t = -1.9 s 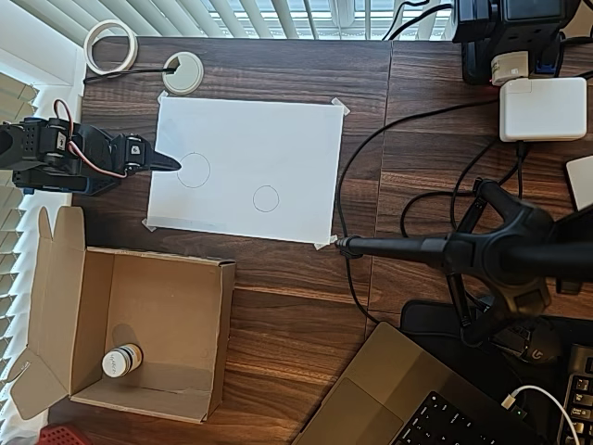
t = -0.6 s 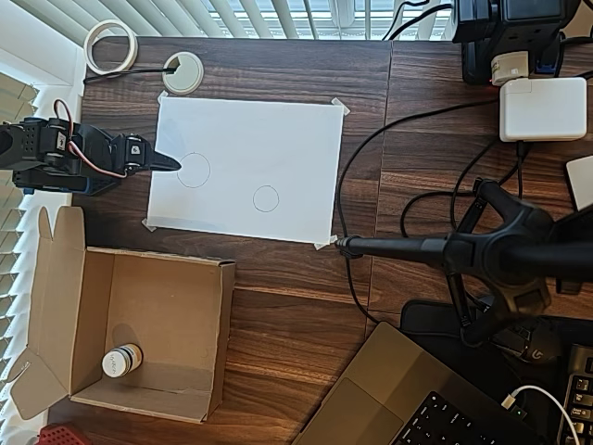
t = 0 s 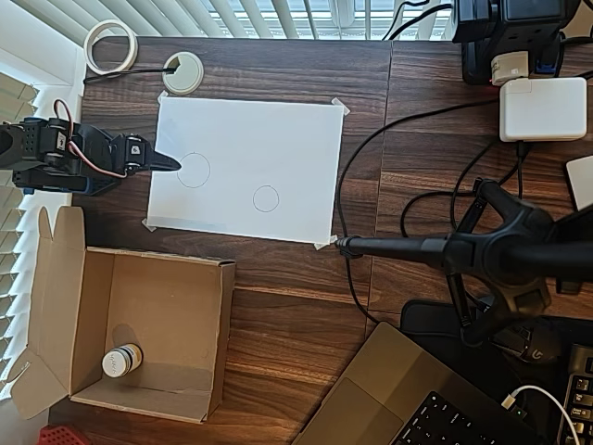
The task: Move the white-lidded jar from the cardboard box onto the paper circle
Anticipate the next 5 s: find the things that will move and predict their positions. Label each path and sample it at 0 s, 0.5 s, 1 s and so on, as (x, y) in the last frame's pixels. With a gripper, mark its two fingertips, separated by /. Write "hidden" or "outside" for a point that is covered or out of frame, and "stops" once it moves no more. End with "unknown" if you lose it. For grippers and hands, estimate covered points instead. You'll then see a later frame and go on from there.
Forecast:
gripper: (181, 168)/(181, 168) (181, 168)/(181, 168) (185, 168)/(187, 167) (178, 180)/(190, 166) (153, 265)/(177, 246) (107, 373)/(143, 361) (92, 410)/(130, 396) (94, 402)/(133, 387) (100, 397)/(138, 382) (107, 385)/(144, 370) (108, 382)/(144, 368)

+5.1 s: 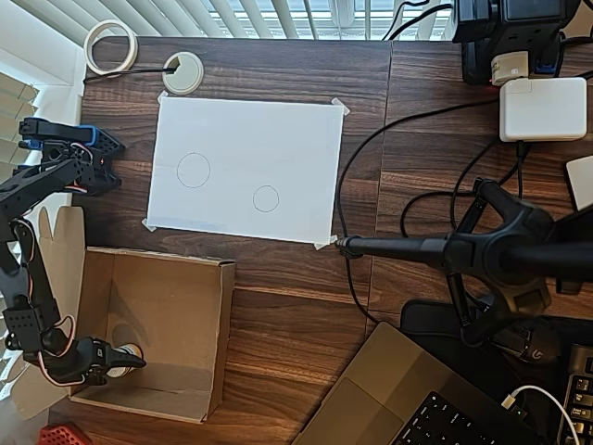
white-lidded jar: (122, 361) (122, 361) (122, 361) (122, 361) (122, 361) (123, 361) (127, 361) (146, 345) (190, 305) (234, 266) (260, 204)
gripper: (107, 383)/(143, 369) (111, 380)/(146, 365) (112, 380)/(145, 365) (114, 376)/(146, 360) (116, 373)/(142, 360) (118, 374)/(141, 364) (121, 376)/(142, 365) (133, 374)/(154, 363) (145, 388)/(168, 372) (234, 305)/(248, 280) (278, 210)/(283, 184)

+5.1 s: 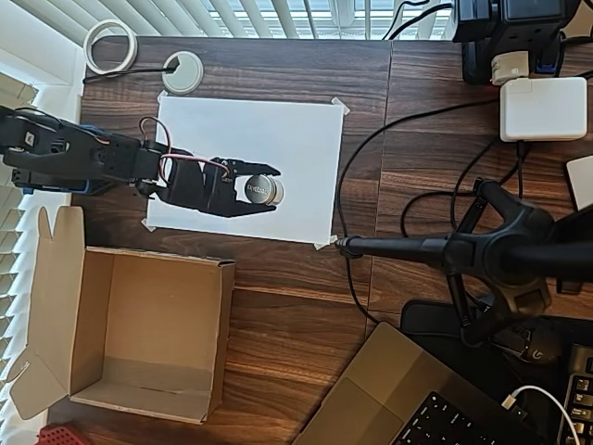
gripper: (278, 206)/(282, 181) (276, 208)/(280, 184) (271, 211)/(274, 187) (271, 211)/(274, 188) (275, 214)/(278, 191) (275, 214)/(279, 189) (277, 211)/(281, 182) (269, 209)/(278, 173) (213, 163)/(212, 145) (185, 167)/(185, 167) (176, 164)/(176, 164)

